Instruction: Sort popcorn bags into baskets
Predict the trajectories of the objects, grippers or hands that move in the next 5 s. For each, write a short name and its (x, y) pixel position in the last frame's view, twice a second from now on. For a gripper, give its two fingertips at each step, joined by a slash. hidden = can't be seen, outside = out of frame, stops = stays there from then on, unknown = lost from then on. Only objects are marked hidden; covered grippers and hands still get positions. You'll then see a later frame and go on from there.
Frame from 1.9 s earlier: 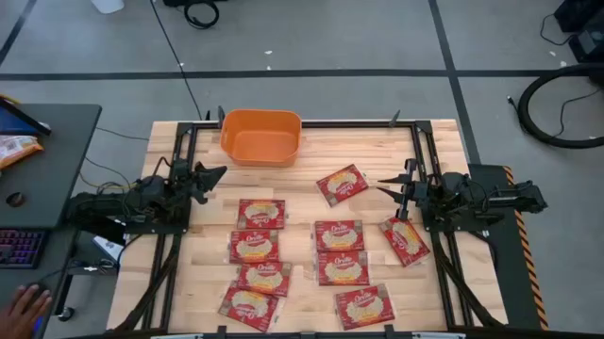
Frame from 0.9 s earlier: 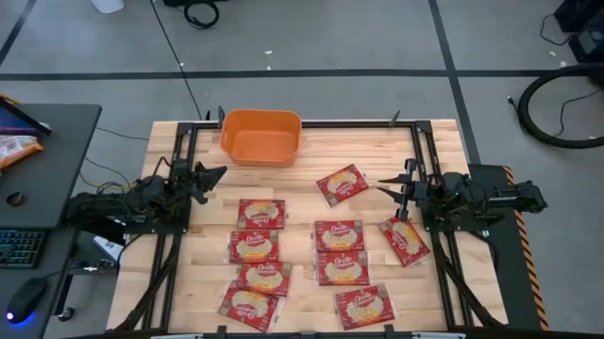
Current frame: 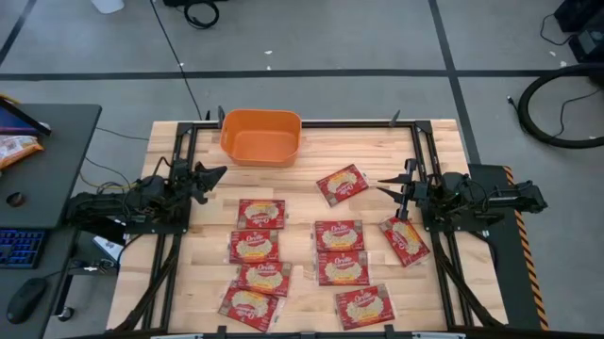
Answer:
robot's left gripper: (227, 168)/(227, 168) (225, 167)/(225, 167) (213, 154)/(213, 154) (207, 147)/(207, 147) (207, 139)/(207, 139) (226, 141)/(226, 142) (233, 136)/(233, 137) (235, 136)/(235, 138) stops
robot's right gripper: (376, 187)/(377, 181) (376, 187)/(377, 181) (382, 181)/(383, 175) (400, 145)/(399, 145) (416, 131)/(414, 132) (398, 139)/(397, 138) (367, 164)/(369, 161) (353, 184)/(356, 172) (350, 198)/(350, 184) (350, 200)/(345, 187) (348, 198)/(345, 188)

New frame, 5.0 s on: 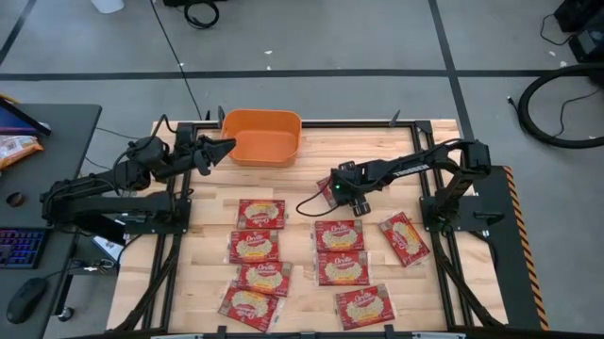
red popcorn bag: (343, 186) (335, 183) (327, 180) (285, 163) (274, 150) (277, 144) (279, 131) (270, 130) (265, 146) (264, 152) (264, 152)
robot's left gripper: (236, 140)/(236, 142) (236, 140)/(236, 142) (230, 137)/(230, 139) (218, 121)/(217, 123) (219, 123)/(218, 125) (220, 125)/(219, 128) (220, 124)/(219, 127) (222, 126)/(221, 129) (225, 131)/(225, 135) (245, 181)/(245, 185) (249, 214)/(251, 221)
robot's right gripper: (348, 198)/(345, 188) (346, 195)/(345, 194) (332, 192)/(331, 191) (281, 172)/(281, 170) (274, 160)/(274, 158) (279, 150)/(280, 148) (276, 129)/(276, 128) (273, 132)/(274, 130) (269, 134)/(273, 127) (291, 140)/(294, 132) (314, 145)/(317, 135)

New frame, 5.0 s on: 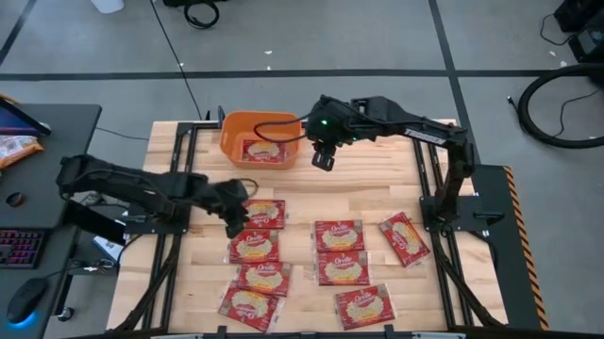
red popcorn bag: (261, 214) (261, 214) (261, 214) (263, 214) (263, 213) (265, 193) (267, 157) (266, 145) stops
robot's left gripper: (249, 214)/(251, 221) (247, 220)/(250, 231) (251, 219)/(251, 230) (250, 221)/(251, 230) (246, 224)/(246, 225) (251, 203)/(251, 203) (249, 155)/(249, 156) (253, 142)/(254, 147) (269, 184)/(270, 193) (257, 238)/(258, 251) (243, 249)/(243, 268)
robot's right gripper: (314, 145)/(317, 135) (321, 142)/(325, 132) (322, 147)/(325, 137) (321, 147)/(325, 137) (323, 148)/(326, 137) (324, 143)/(327, 133) (326, 139)/(329, 129) (323, 139)/(326, 128) (323, 138)/(326, 127) (335, 126)/(338, 115) (340, 122)/(344, 111)

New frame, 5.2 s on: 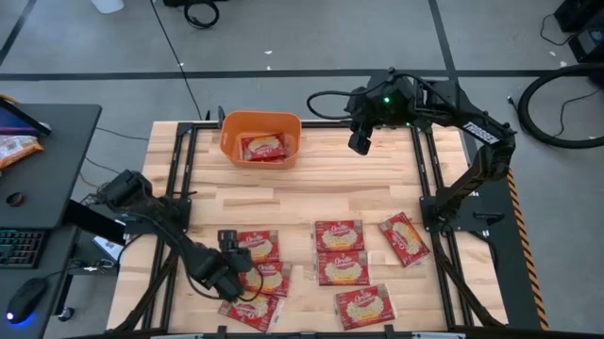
red popcorn bag: (254, 247) (254, 247) (252, 243) (254, 222) (262, 170) (266, 143) stops
robot's left gripper: (238, 250)/(238, 268) (235, 250)/(235, 267) (232, 258)/(232, 259) (231, 232)/(231, 232) (243, 177)/(243, 177) (248, 144)/(248, 144) (260, 156)/(262, 164) (266, 234)/(265, 242) (260, 271)/(258, 288) (266, 278)/(264, 292) (271, 282)/(270, 297)

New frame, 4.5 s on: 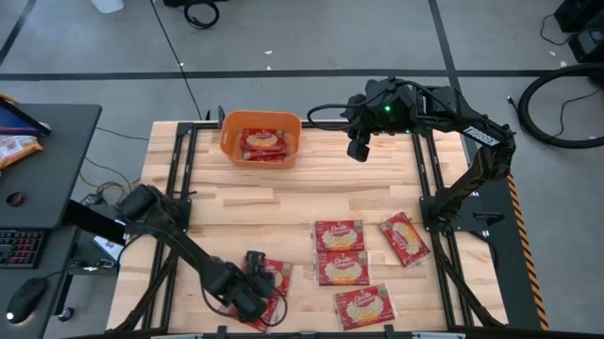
red popcorn bag: (264, 276) (261, 269) (258, 263) (255, 256) (255, 192) (256, 145) (260, 137) stops
red popcorn bag: (249, 306) (249, 306) (250, 306) (250, 306) (250, 306) (250, 306) (250, 306) (250, 306) (250, 306) (250, 306) (252, 286)
robot's left gripper: (266, 278)/(264, 292) (271, 282)/(270, 297) (269, 280)/(268, 287) (262, 264)/(262, 265) (259, 204)/(259, 205) (266, 154)/(266, 154) (270, 142)/(270, 144) (274, 170)/(275, 179) (253, 262)/(251, 273) (252, 301)/(249, 313) (248, 268)/(248, 277)

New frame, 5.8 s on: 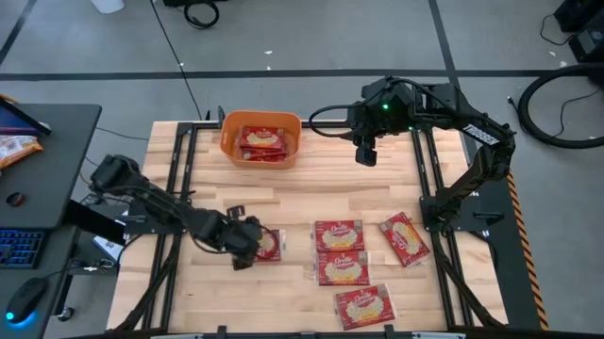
red popcorn bag: (257, 245) (254, 244) (250, 242) (246, 240) (256, 192) (261, 140) (264, 133) (263, 137) stops
robot's left gripper: (252, 235)/(254, 244) (262, 253)/(263, 268) (248, 252)/(248, 262) (243, 250)/(243, 251) (251, 206)/(251, 207) (253, 148)/(253, 149) (256, 137)/(256, 138) (258, 136)/(260, 145) (258, 162)/(259, 170) (250, 156)/(252, 164) (249, 159)/(251, 167)
robot's right gripper: (340, 138)/(342, 126) (341, 138)/(342, 127) (344, 140)/(345, 128) (344, 138)/(345, 127) (342, 135)/(345, 123) (338, 133)/(342, 122) (331, 138)/(336, 128) (321, 152)/(327, 144) (330, 204)/(332, 195) (335, 219)/(336, 211) (340, 222)/(340, 214)

